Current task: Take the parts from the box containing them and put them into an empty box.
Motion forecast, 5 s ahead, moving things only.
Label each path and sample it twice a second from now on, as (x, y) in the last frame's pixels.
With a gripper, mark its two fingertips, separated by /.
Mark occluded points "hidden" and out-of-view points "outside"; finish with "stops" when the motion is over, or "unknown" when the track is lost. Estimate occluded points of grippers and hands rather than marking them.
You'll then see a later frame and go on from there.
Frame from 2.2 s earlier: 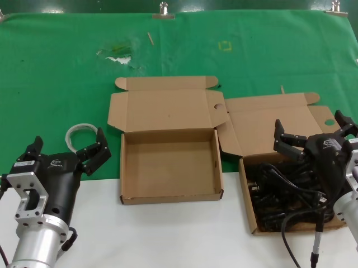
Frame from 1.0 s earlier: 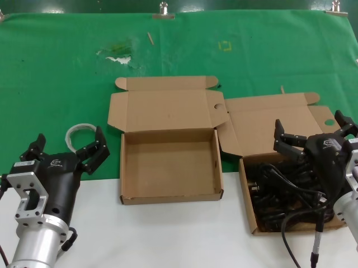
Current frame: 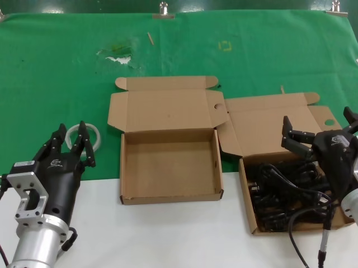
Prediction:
robot's right gripper: (286, 119)/(344, 110) (280, 118)/(336, 99) (280, 135)/(327, 100) (292, 181)/(320, 136) (315, 218)/(320, 165) (318, 233)/(315, 180) (316, 219)/(316, 170) (312, 219)/(313, 171) (307, 214)/(307, 177) (303, 203)/(303, 182) (301, 198)/(301, 188)

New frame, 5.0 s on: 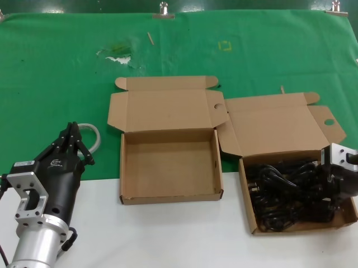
bundled black power cord: (294, 186) (282, 168) (269, 150) (251, 132) (214, 135) (177, 138) (174, 146) (176, 153) stops
robot's right gripper: (301, 198)/(301, 188) (298, 187)/(298, 179) (290, 168)/(290, 160) (260, 143)/(259, 134) (224, 140)/(222, 132) (187, 146)/(185, 138) (183, 154)/(181, 147) (184, 161)/(182, 153) (182, 160)/(179, 147) (182, 161)/(178, 131) (180, 164)/(177, 121)

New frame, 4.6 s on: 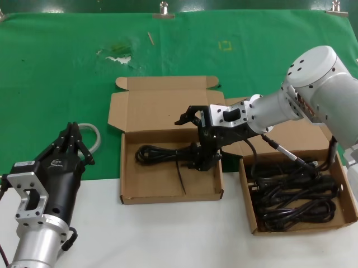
robot's left gripper: (70, 124)/(75, 123) (65, 125)/(79, 123) (54, 129)/(89, 124) (45, 133)/(96, 127) (41, 136)/(99, 129) stops
robot's right gripper: (183, 163)/(178, 129) (178, 163)/(177, 119) (172, 155)/(186, 108) (184, 142)/(213, 103) (213, 132)/(256, 103) (257, 124)/(310, 109) (278, 122)/(335, 113) stops

